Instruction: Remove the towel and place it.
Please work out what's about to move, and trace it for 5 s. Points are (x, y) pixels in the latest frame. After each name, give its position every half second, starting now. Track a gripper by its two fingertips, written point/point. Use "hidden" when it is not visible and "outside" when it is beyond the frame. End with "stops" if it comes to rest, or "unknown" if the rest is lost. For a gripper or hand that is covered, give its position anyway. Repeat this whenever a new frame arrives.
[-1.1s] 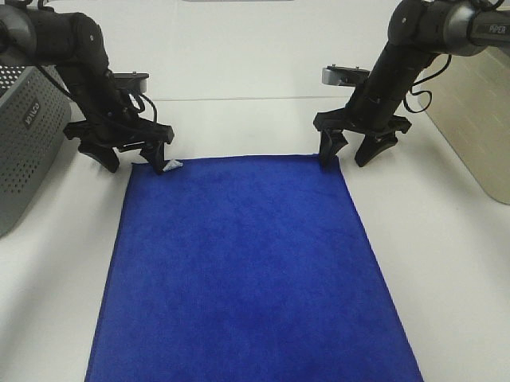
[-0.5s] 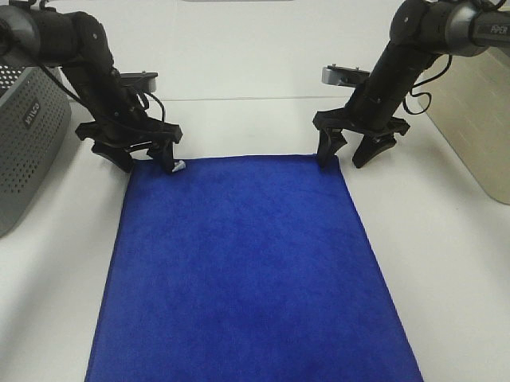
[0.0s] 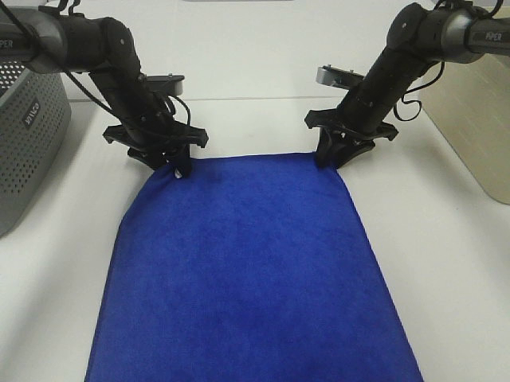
blue towel: (247, 279) (247, 279) (249, 270) (243, 251) (237, 242) (237, 242) (237, 250) (237, 252) stops
left gripper: (170, 171)/(186, 176) (173, 175)/(181, 176) (174, 149)/(178, 150) (181, 90)/(186, 90) (189, 69)/(194, 68) (195, 75)/(200, 73) (197, 93)/(202, 92) (200, 96)/(205, 93) (186, 101)/(192, 100) (169, 99)/(176, 102) (91, 55)/(140, 65)
right gripper: (320, 166)/(334, 168) (318, 166)/(324, 167) (317, 135)/(321, 137) (318, 94)/(322, 96) (321, 72)/(325, 74) (318, 60)/(323, 62) (311, 77)/(316, 80) (308, 84)/(313, 86) (299, 98)/(308, 98) (311, 89)/(343, 85) (335, 69)/(381, 69)

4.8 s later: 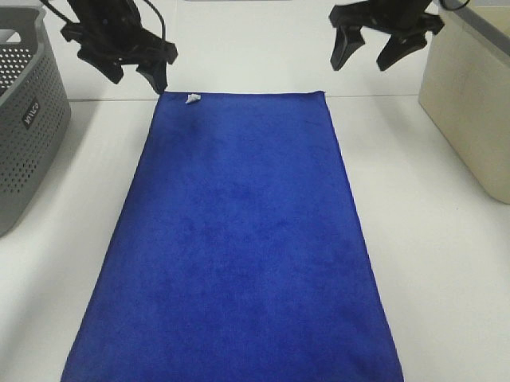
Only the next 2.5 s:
left gripper: (117, 83)/(162, 94) (57, 18)/(110, 27) outside outside outside outside
right gripper: (335, 69)/(381, 69) outside (492, 19)/(508, 16) outside outside outside

